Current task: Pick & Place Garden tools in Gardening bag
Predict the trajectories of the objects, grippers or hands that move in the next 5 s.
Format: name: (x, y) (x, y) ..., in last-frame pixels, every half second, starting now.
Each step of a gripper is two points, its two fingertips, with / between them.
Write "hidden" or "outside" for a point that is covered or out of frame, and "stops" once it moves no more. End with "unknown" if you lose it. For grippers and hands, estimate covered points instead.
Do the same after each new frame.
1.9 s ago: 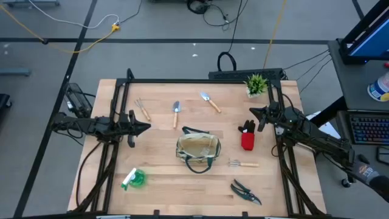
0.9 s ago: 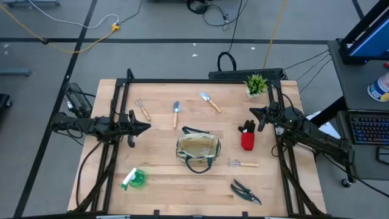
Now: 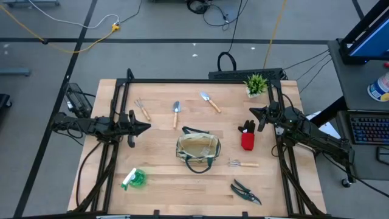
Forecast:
robot's left gripper: (151, 126)/(151, 126) (151, 125)/(151, 126) (151, 126)/(151, 126) (150, 123)/(150, 124) (150, 122)/(150, 123) (149, 119)/(149, 120) stops
robot's right gripper: (249, 109)/(249, 109) (249, 109)/(249, 109) (249, 109)/(249, 109) (249, 108)/(249, 108) (249, 108)/(249, 108) (249, 109)/(249, 108) (246, 114)/(247, 113) (247, 106)/(247, 105) (242, 105)/(242, 103) (243, 113)/(244, 113) (250, 121)/(250, 121)

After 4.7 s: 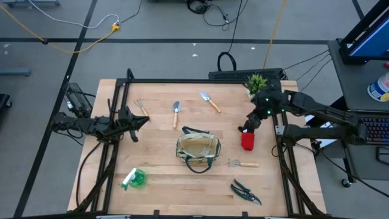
red and black gardening glove: (247, 135) (247, 135) (247, 135) (247, 135) (247, 135) (248, 135) (249, 134) (243, 128) (239, 120) (251, 123) (254, 130)
robot's right gripper: (247, 117)/(247, 117) (250, 122)/(250, 122) (251, 126)/(256, 123) (248, 130)/(256, 127) (244, 131)/(252, 130) (245, 135)/(253, 136) (248, 135)/(251, 135) (237, 122)/(237, 123) (235, 112)/(234, 112) (254, 118)/(253, 118) (261, 127)/(261, 126)

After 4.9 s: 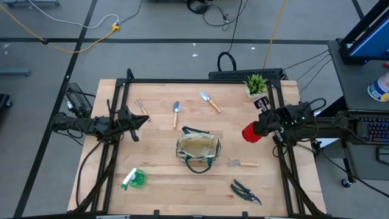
red and black gardening glove: (255, 130) (253, 132) (235, 125) (217, 125) (209, 122) (211, 124) (208, 127) (201, 131) (197, 137) (198, 142) (202, 145)
robot's right gripper: (261, 126)/(260, 125) (261, 129)/(261, 128) (234, 119)/(234, 119) (207, 122)/(207, 122) (204, 117)/(204, 117) (206, 121)/(206, 120) (207, 119)/(208, 119) (192, 131)/(192, 131) (191, 137)/(191, 136) (194, 140)/(194, 139) (197, 144)/(196, 143)

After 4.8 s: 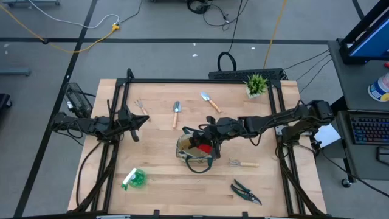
robot's right gripper: (196, 143)/(196, 142) (197, 144)/(197, 143) (198, 145)/(198, 142) (198, 146)/(197, 141) (198, 147)/(197, 140) (199, 148)/(199, 141) (200, 146)/(200, 143) (199, 143)/(199, 143) (202, 141)/(202, 141) (207, 141)/(207, 141) (211, 142)/(211, 140)

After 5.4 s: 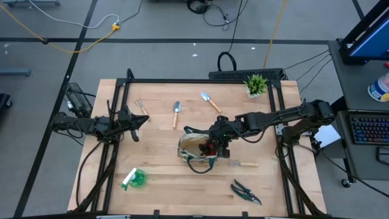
red and black gardening glove: (205, 150) (200, 150) stops
robot's left gripper: (149, 117)/(149, 117) (149, 117)/(149, 117) (149, 118)/(149, 119) (148, 121)/(149, 122) (150, 127)/(150, 128) (155, 139)/(155, 140) (136, 166)/(137, 167) (129, 175)/(130, 175) (130, 176)/(131, 176) (130, 176)/(131, 177) (125, 173)/(132, 176)
robot's right gripper: (211, 143)/(211, 139) (213, 141)/(213, 136) (210, 137)/(210, 134) (218, 126)/(218, 126) (222, 123)/(222, 123) (229, 123)/(229, 123) (234, 123)/(234, 123) (238, 127)/(238, 127) stops

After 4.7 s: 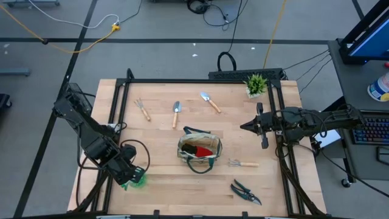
green spray bottle: (134, 179) (134, 179) (134, 179) (134, 178) (136, 177) (140, 174) (162, 174) (186, 155) (187, 142) (189, 143) (188, 145)
robot's left gripper: (127, 174)/(131, 176) (125, 175)/(133, 179) (125, 174)/(132, 179) (126, 174)/(133, 180) (129, 176)/(130, 178) (128, 176)/(130, 177) (150, 172)/(151, 174) (170, 154)/(170, 156) (174, 147)/(176, 148) (179, 146)/(180, 146) (179, 148)/(180, 149)

